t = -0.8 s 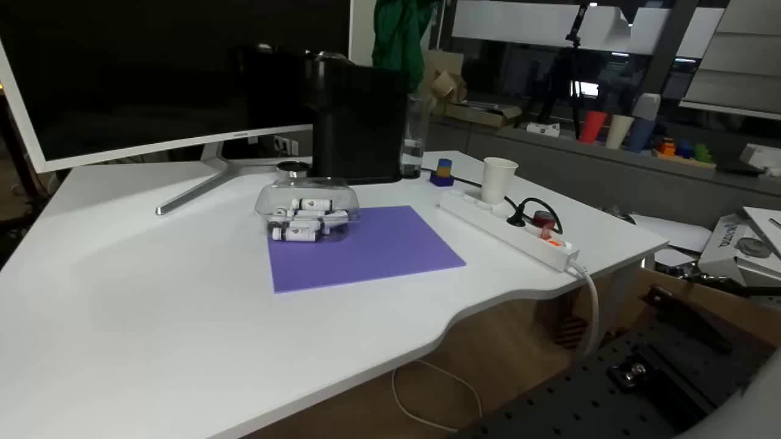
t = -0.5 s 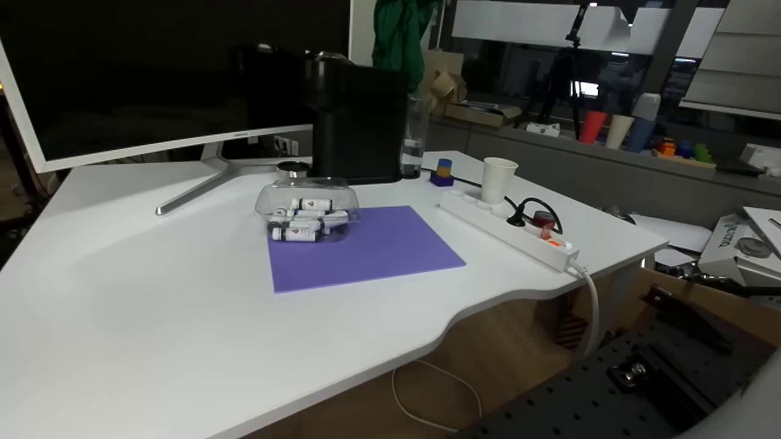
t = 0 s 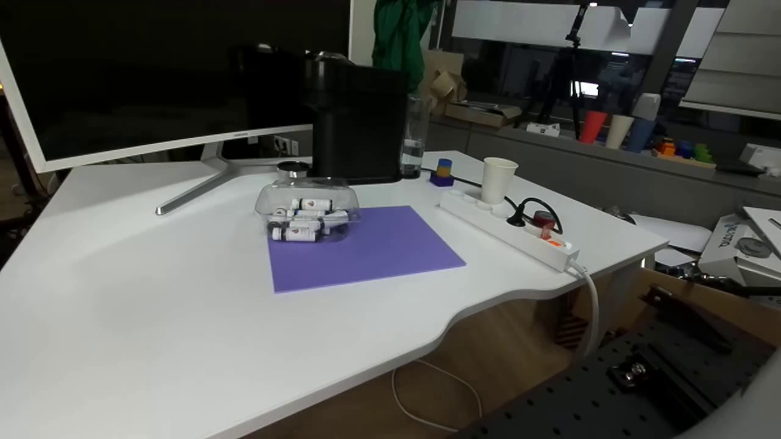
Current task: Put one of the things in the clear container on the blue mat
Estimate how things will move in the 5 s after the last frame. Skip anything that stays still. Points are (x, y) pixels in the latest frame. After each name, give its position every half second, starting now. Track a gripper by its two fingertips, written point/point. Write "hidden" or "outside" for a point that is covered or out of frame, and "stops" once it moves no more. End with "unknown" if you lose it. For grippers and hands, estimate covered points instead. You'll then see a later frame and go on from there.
gripper: outside outside (428, 60)/(398, 49) (379, 147)/(351, 154) (379, 151)/(352, 162) (368, 186)/(342, 206) (337, 193)/(305, 208) (337, 181)/(304, 193) (321, 186)/(286, 199) (315, 196)/(280, 209) (318, 200)/(285, 214)

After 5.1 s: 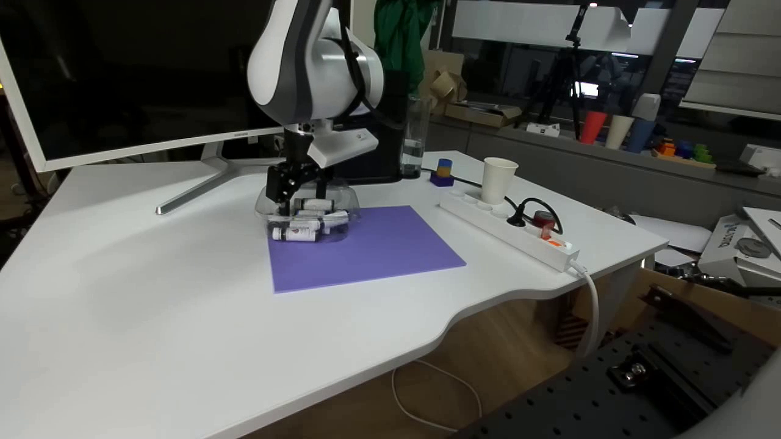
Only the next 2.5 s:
small bottle with white label: (314, 205) (313, 204) (316, 193) (337, 178) (375, 188) (412, 198)
gripper: (318, 200)/(286, 214) (314, 202)/(290, 214) (311, 193)/(302, 197) (333, 156)/(325, 160) (383, 157)/(376, 162) (407, 191)/(400, 196)

